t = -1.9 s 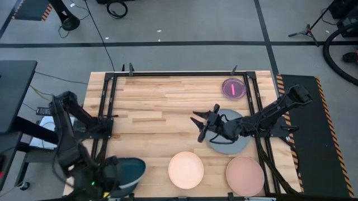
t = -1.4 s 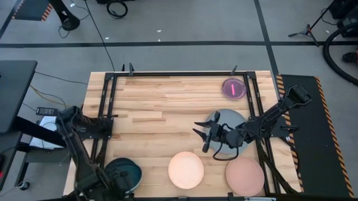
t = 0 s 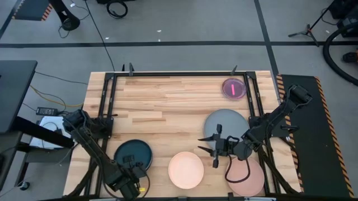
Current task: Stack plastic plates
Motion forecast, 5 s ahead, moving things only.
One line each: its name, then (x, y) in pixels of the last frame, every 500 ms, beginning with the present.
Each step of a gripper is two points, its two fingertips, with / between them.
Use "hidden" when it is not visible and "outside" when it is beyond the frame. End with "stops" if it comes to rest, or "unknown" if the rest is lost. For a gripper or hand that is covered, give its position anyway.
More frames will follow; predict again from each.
light peach plate: (186, 170) (186, 170) (186, 170) (186, 170) (186, 170) (186, 170) (186, 170) (186, 170) (185, 167) (191, 162) (188, 163)
robot's left gripper: (138, 174)/(138, 176) (136, 175)/(137, 183) (137, 174)/(138, 182) (137, 173)/(139, 182) (133, 171)/(136, 181) (140, 168)/(143, 179) (143, 165)/(145, 175) (158, 172)/(159, 183) (165, 171)/(166, 182) (172, 173)/(171, 183) (174, 171)/(173, 180)
robot's right gripper: (197, 146)/(198, 140) (198, 148)/(199, 142) (198, 149)/(199, 142) (198, 153)/(198, 147) (197, 148)/(198, 142) (195, 162)/(195, 156) (189, 193)/(188, 186) (191, 192)/(190, 186) (190, 186)/(189, 183) (193, 180)/(193, 180) (190, 183)/(190, 182)

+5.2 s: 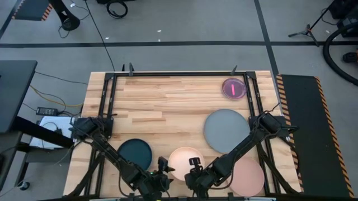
dark teal plate: (134, 157) (134, 157) (134, 157) (134, 157) (134, 157) (133, 156) (132, 152) (131, 147) (131, 148) stops
light peach plate: (186, 164) (178, 165) (175, 165) (175, 166) (165, 154) (146, 149) (133, 149) stops
robot's left gripper: (175, 170)/(173, 179) (176, 165)/(175, 174) (175, 167)/(174, 173) (174, 170)/(174, 171) (171, 163)/(171, 164) (142, 154)/(142, 155) (136, 158)/(136, 160) (132, 153)/(132, 155) (134, 156)/(135, 161) (134, 160)/(136, 168) (134, 161)/(136, 171)
robot's right gripper: (189, 182)/(189, 181) (180, 183)/(180, 183) (177, 181)/(177, 180) (177, 183)/(177, 179) (179, 173)/(179, 165) (185, 174)/(185, 166) (185, 171)/(185, 163) (185, 170)/(185, 163) (181, 170)/(181, 162) (180, 169)/(181, 162) (183, 174)/(183, 167)

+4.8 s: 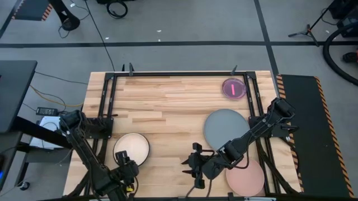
dark teal plate: (131, 150) (131, 150) (131, 150) (132, 149) (131, 146) (136, 145) (154, 148) (170, 148) (176, 144) stops
light peach plate: (131, 150) (131, 150) (131, 150) (131, 149) (131, 145) (136, 144) (154, 149) (170, 148) (176, 144) stops
robot's left gripper: (134, 162)/(136, 172) (134, 161)/(136, 170) (134, 161)/(136, 170) (133, 161)/(135, 170) (133, 159)/(134, 166) (134, 159)/(134, 161) (155, 167)/(155, 168) (171, 164)/(171, 166) (175, 161)/(174, 163) (175, 159)/(175, 161) (172, 158)/(172, 162)
robot's right gripper: (182, 172)/(182, 165) (185, 177)/(185, 170) (185, 177)/(185, 170) (186, 178)/(185, 171) (185, 177)/(184, 169) (179, 182)/(177, 175) (172, 179)/(169, 171) (180, 166)/(174, 155) (181, 159)/(177, 149) (181, 153)/(177, 145) (180, 155)/(178, 150)

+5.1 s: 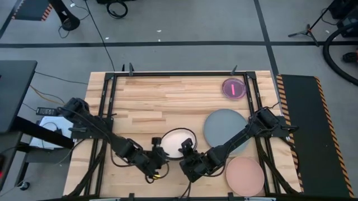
dark teal plate: (178, 144) (181, 151) (204, 157) (226, 171) (241, 175) (246, 170) (246, 167) (249, 167) (249, 168) (243, 165) (243, 165)
light peach plate: (178, 143) (181, 150) (204, 155) (226, 169) (241, 174) (246, 168) (247, 165) (249, 166) (249, 167) (243, 165) (243, 165)
dusty pink plate: (245, 176) (245, 176) (245, 176) (245, 176) (245, 176) (245, 175) (244, 171) (244, 169) stops
robot's left gripper: (169, 156)/(169, 162) (148, 143)/(149, 153) (144, 141)/(146, 151) (146, 135)/(149, 144) (150, 134)/(154, 143) (150, 140)/(152, 150) (149, 138)/(152, 147) (149, 139)/(152, 148) (148, 139)/(151, 149) (148, 140)/(151, 149) (148, 143)/(150, 153)
robot's right gripper: (180, 154)/(179, 150) (183, 161)/(182, 156) (203, 164)/(203, 159) (222, 180)/(222, 173) (241, 191)/(242, 185) (246, 178)/(246, 173) (242, 182)/(243, 171) (238, 184)/(239, 172) (240, 192)/(241, 180) (234, 188)/(236, 176) (235, 188)/(239, 177)

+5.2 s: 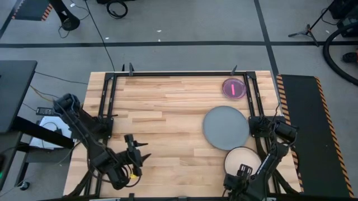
robot's left gripper: (148, 145)/(151, 154) (141, 137)/(144, 146) (139, 138)/(142, 146) (138, 135)/(141, 143) (136, 150)/(138, 159) (142, 149)/(144, 158) (149, 145)/(152, 153) (150, 128)/(153, 136) (168, 117)/(170, 125) (174, 126)/(174, 134) (172, 141)/(170, 149)
robot's right gripper: (236, 189)/(239, 178) (233, 187)/(236, 177) (233, 191)/(235, 184) outside (227, 193)/(227, 193) (210, 183)/(210, 182) (198, 168)/(198, 168) (199, 138)/(199, 137) (213, 123)/(213, 123) (210, 128)/(211, 124) (211, 133)/(213, 129)

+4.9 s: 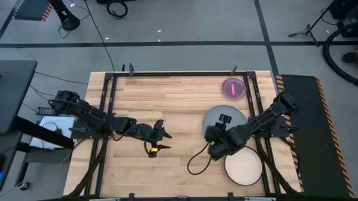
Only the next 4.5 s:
robot's left gripper: (172, 139)/(171, 147) (170, 151)/(167, 160) (169, 153)/(166, 161) (167, 154)/(164, 163) (167, 154)/(164, 163) (168, 154)/(165, 163) (171, 158)/(167, 168) (171, 157)/(167, 168) (170, 160)/(165, 170) (170, 157)/(167, 167)
robot's right gripper: (211, 131)/(212, 127) (214, 153)/(216, 150) (225, 178)/(234, 172) (228, 187)/(237, 180) (235, 182)/(241, 173) (238, 191)/(243, 182) (244, 193)/(247, 183) (241, 184)/(242, 175) (241, 179)/(243, 172) (242, 179)/(243, 175)

